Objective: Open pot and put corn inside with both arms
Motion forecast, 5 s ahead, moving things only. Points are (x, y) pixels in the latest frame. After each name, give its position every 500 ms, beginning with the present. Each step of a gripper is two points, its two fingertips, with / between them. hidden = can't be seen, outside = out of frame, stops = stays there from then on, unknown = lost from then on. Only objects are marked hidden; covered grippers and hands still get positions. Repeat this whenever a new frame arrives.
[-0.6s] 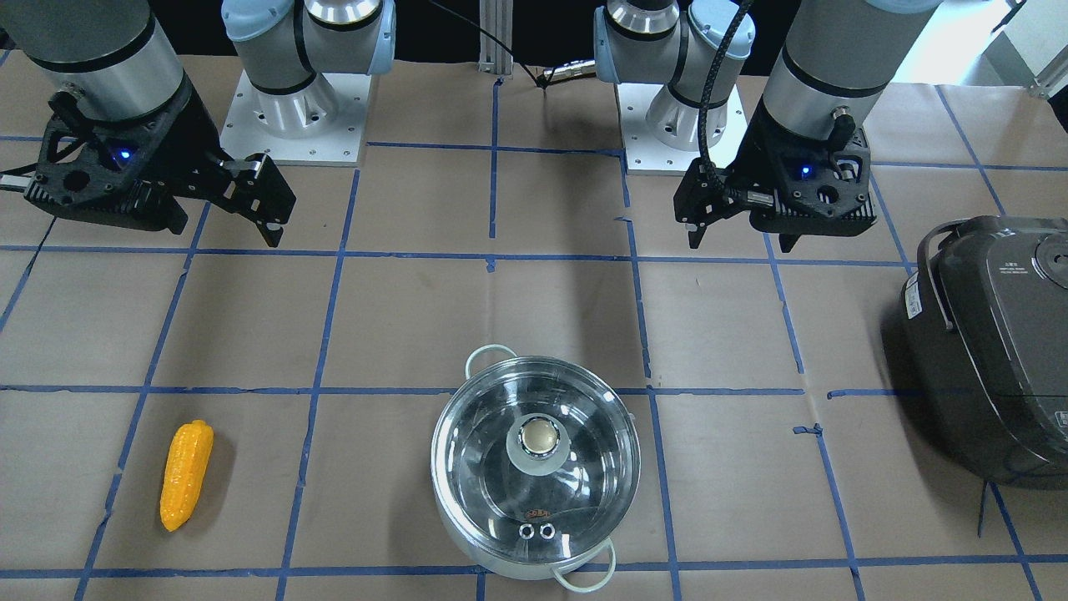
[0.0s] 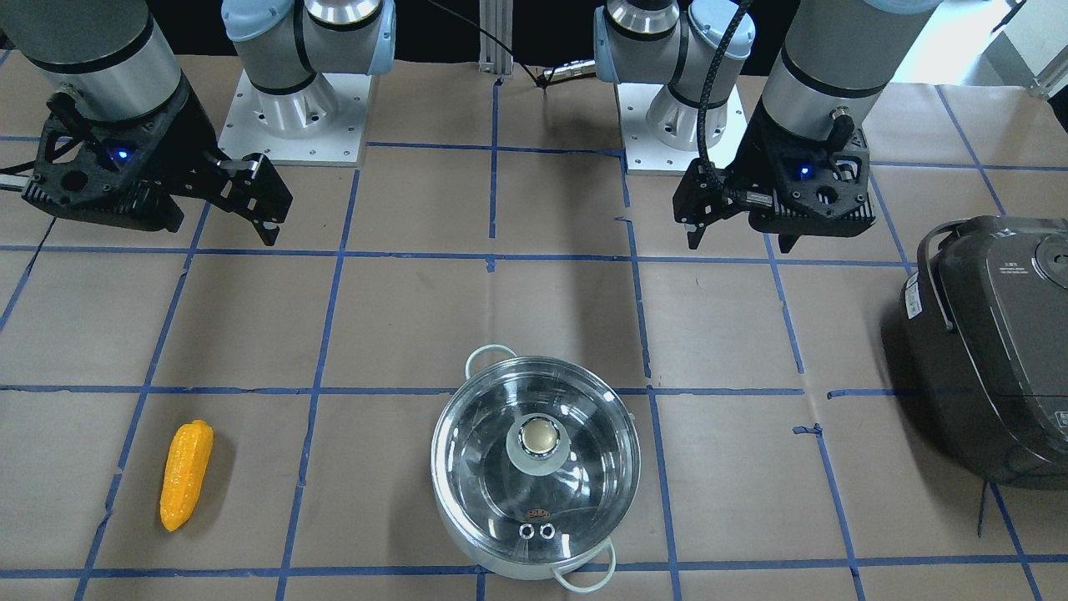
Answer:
yellow corn cob: (185, 474) (185, 474) (185, 474) (185, 474) (185, 474) (185, 474) (186, 469) (190, 452) (194, 434) (360, 436) (437, 445)
glass pot lid with knob: (536, 457) (536, 457) (536, 457) (536, 457) (536, 457) (536, 457) (544, 455) (571, 444) (599, 434) (744, 460) (750, 477)
robot's left gripper: (776, 248)/(694, 244) (774, 270)/(691, 268) (684, 348)/(599, 343) (608, 394)/(527, 390) (583, 437)/(504, 435) (578, 445)/(503, 443) (563, 446)/(515, 445) (563, 434)/(520, 433) (625, 417)/(579, 415) (782, 448)/(737, 448) (790, 474)/(752, 476)
robot's right gripper: (272, 239)/(185, 227) (271, 240)/(184, 228) (252, 255)/(162, 244) (170, 354)/(82, 338) (203, 456)/(129, 446) (222, 478)/(155, 474) (216, 479)/(174, 477) (185, 477)/(153, 475) (214, 437)/(177, 437) (381, 431)/(343, 435) (539, 438)/(505, 441)

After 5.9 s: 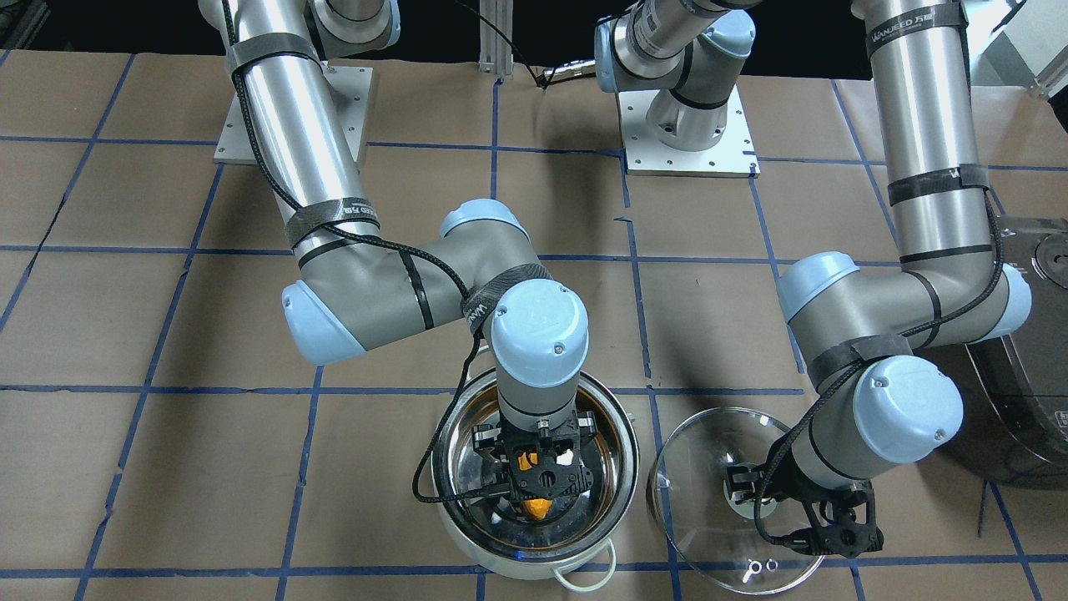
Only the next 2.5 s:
robot's left gripper: (772, 493)/(737, 495) (788, 486)/(735, 489) (830, 402)/(755, 407) (829, 292)/(746, 294) (814, 283)/(731, 282) (809, 280)/(727, 278)
robot's right gripper: (551, 456)/(518, 461) (555, 447)/(481, 456) (410, 343)/(320, 340) (323, 238)/(239, 230) (317, 229)/(233, 221) (317, 229)/(234, 220)

